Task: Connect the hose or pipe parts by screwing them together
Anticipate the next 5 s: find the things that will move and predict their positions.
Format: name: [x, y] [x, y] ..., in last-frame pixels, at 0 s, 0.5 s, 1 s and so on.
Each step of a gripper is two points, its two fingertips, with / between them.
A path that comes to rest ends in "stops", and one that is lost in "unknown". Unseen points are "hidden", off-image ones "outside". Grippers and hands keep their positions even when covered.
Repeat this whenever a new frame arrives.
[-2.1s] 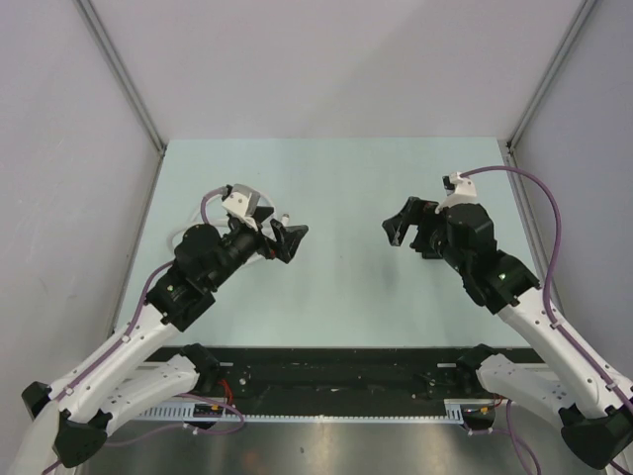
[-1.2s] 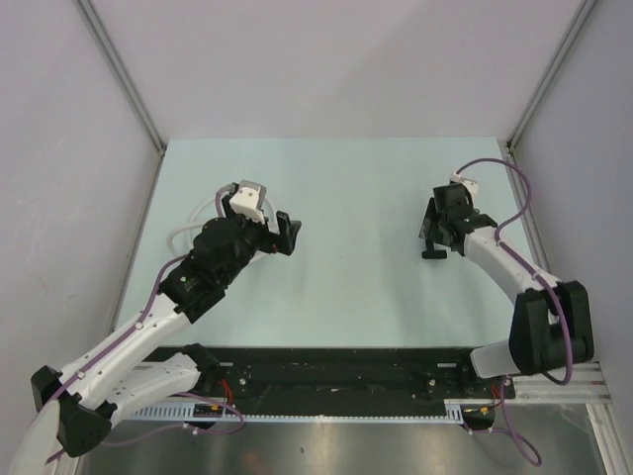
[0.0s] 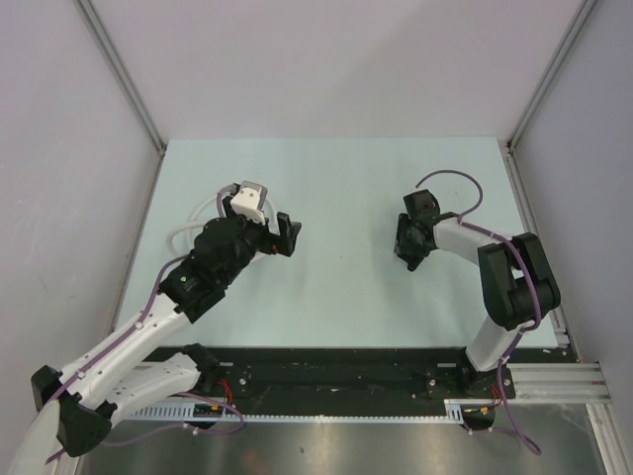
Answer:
black T-shaped pipe fitting: [411, 260] [422, 266] [422, 266] [422, 267] [422, 268] [407, 270] [407, 270] [407, 270] [407, 270] [406, 270] [401, 262]
right gripper: [399, 251]/[413, 261] [408, 253]/[425, 257] [410, 250]/[428, 252] [409, 252]/[426, 256] [408, 257]/[423, 260] [383, 260]/[398, 258] [396, 254]/[408, 256] [405, 266]/[417, 270] [406, 271]/[417, 275] [404, 272]/[412, 276] [400, 263]/[406, 270]

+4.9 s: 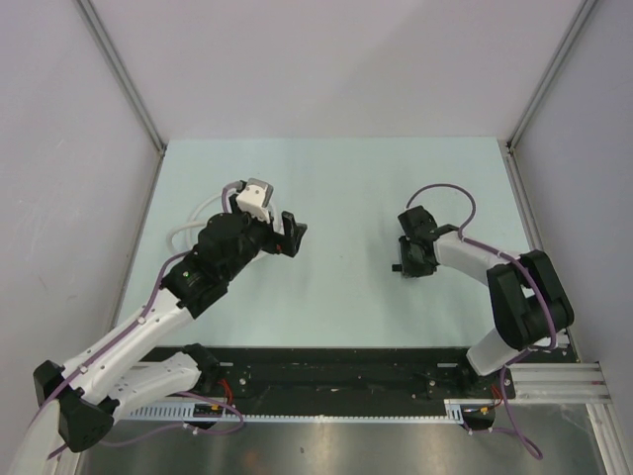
black T-shaped pipe fitting: [405, 267] [388, 248] [352, 249] [340, 264] [339, 266] [335, 249] [332, 239] [346, 239] [342, 258] [336, 265] [332, 271]
left gripper: [307, 226]/[286, 213] [302, 224]/[284, 216] [324, 244]/[316, 238] [341, 254]/[335, 247] [348, 262]/[343, 257] [342, 246]/[338, 241] [338, 237]/[335, 232] [327, 242]/[321, 234] [327, 256]/[320, 247] [332, 268]/[329, 260] [335, 276]/[333, 269]
right gripper: [404, 269]/[409, 274] [389, 248]/[393, 257] [354, 252]/[358, 261] [342, 267]/[347, 274] [340, 275]/[357, 297] [330, 264]/[354, 289] [321, 253]/[336, 265] [339, 253]/[345, 257] [343, 270]/[343, 276] [338, 276]/[336, 282] [335, 282]/[334, 288]

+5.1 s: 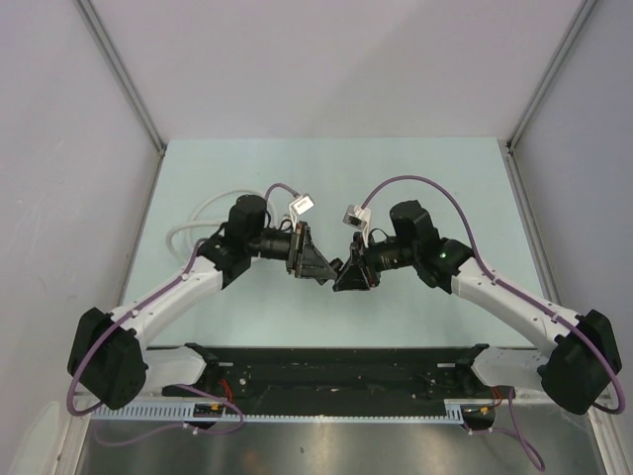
black T-shaped pipe fitting: [331, 272] [327, 266] [247, 222] [210, 224] [207, 227] [206, 227] [206, 227] [207, 227] [216, 229] stops
white coiled hose: [231, 231] [231, 231] [231, 231] [231, 231] [229, 231] [230, 230] [279, 217] [400, 179] [378, 218] [342, 239] [342, 239]
left gripper: [335, 277]/[333, 271] [331, 272]/[329, 265] [251, 230]/[245, 220] [217, 233]/[210, 223] [215, 235]/[207, 226] [214, 235]/[206, 226] [214, 235]/[206, 226] [215, 235]/[207, 226] [222, 237]/[214, 227] stops
right gripper: [334, 284]/[333, 290] [329, 286]/[360, 289] [316, 228]/[333, 240] [292, 228]/[302, 238] [271, 236]/[279, 244] [275, 233]/[281, 240] [366, 185]/[371, 191] [404, 160]/[410, 165] [310, 255]/[315, 261] [279, 296]/[290, 307] [281, 285]/[309, 306]

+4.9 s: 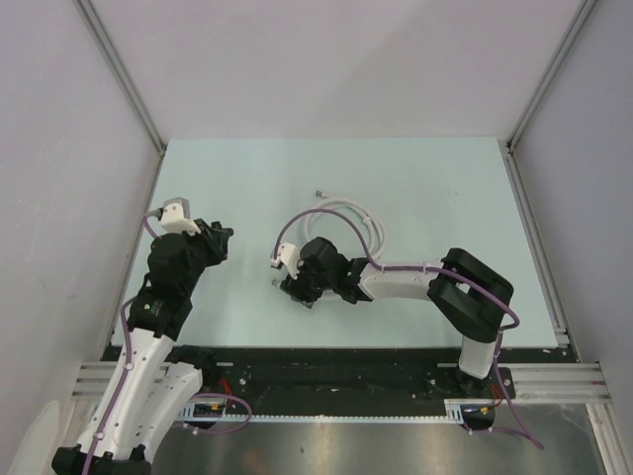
black T-shaped pipe fitting: [219, 232] [220, 232] [223, 233] [235, 235] [268, 243] [285, 258] [288, 259] [290, 260] [294, 262] [297, 261] [302, 262]
left gripper: [225, 238]/[217, 229] [226, 238]/[218, 230] [229, 240]/[221, 230] [239, 242]/[233, 232] [269, 250]/[266, 240] [284, 264]/[284, 256] [286, 265]/[286, 257] [289, 266]/[289, 258] [292, 268]/[292, 260] [295, 267]/[295, 259] [301, 268]/[301, 260]
right gripper: [281, 285]/[309, 306] [281, 286]/[309, 307] [284, 282]/[306, 303] [295, 281]/[300, 294] [305, 269]/[303, 277] [309, 267]/[305, 276] [311, 267]/[307, 276] [314, 266]/[309, 276] [317, 268]/[313, 278] [320, 267]/[315, 277] [324, 268]/[319, 278]

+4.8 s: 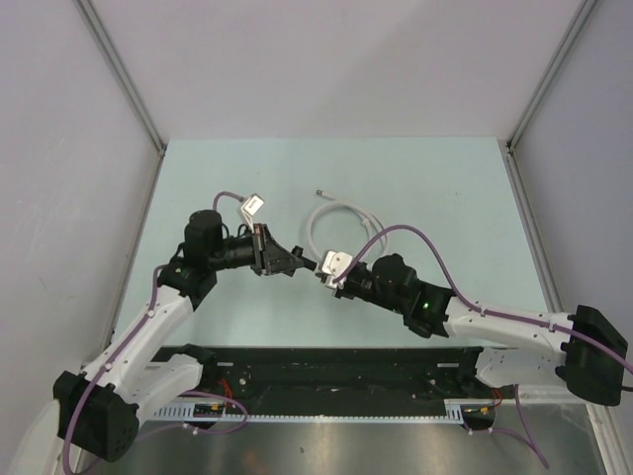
black T-shaped pipe fitting: [300, 260] [306, 265] [314, 272] [319, 282] [320, 292] [319, 297] [322, 295] [323, 289] [321, 279] [315, 263] [311, 256]
left gripper: [299, 266]/[299, 258] [305, 272]/[305, 263] [313, 281]/[314, 270] [318, 290]/[319, 280] [318, 300]/[322, 289] [318, 305]/[323, 293] [320, 303]/[326, 290] [322, 296]/[326, 284] [321, 286]/[324, 275] [315, 271]/[316, 261] [311, 262]/[311, 254]
right gripper: [322, 266]/[318, 276] [328, 271]/[323, 281] [334, 281]/[331, 291] [338, 291]/[335, 300] [338, 299]/[337, 309] [339, 304]/[339, 315] [342, 302]/[342, 312] [343, 274]/[340, 294] [351, 247]/[341, 277] [362, 244]/[342, 276] [347, 256]/[332, 285]

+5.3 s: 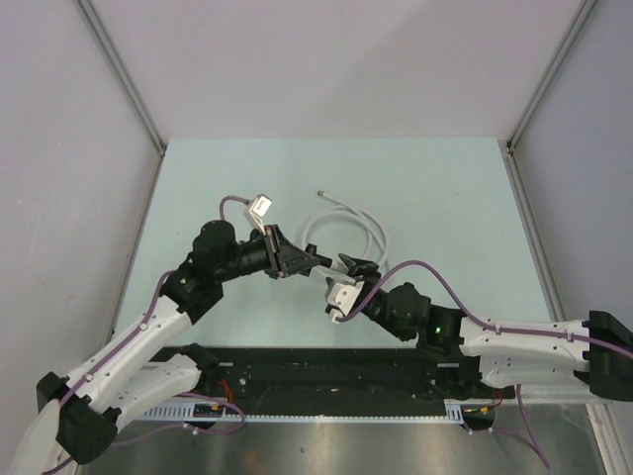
black T-shaped pipe fitting: [314, 258] [317, 258] [319, 267] [318, 271] [306, 253] [307, 261] [309, 267] [313, 271] [311, 266] [297, 252] [299, 263]
left gripper: [314, 264]/[313, 256] [316, 264]/[316, 256] [319, 275]/[320, 264] [319, 280]/[320, 267] [308, 262]/[304, 252] [308, 267]/[305, 259] [310, 273]/[308, 264] [313, 279]/[314, 267] [312, 276]/[312, 262] [300, 261]/[296, 250] [301, 268]/[298, 260]
right gripper: [339, 254]/[327, 280] [337, 258]/[332, 272] [340, 266]/[336, 285] [342, 270]/[337, 296] [347, 252]/[331, 288] [337, 250]/[325, 279] [329, 261]/[323, 277] [329, 269]/[324, 282] [335, 268]/[328, 289] [341, 256]/[329, 288] [327, 261]/[322, 278]

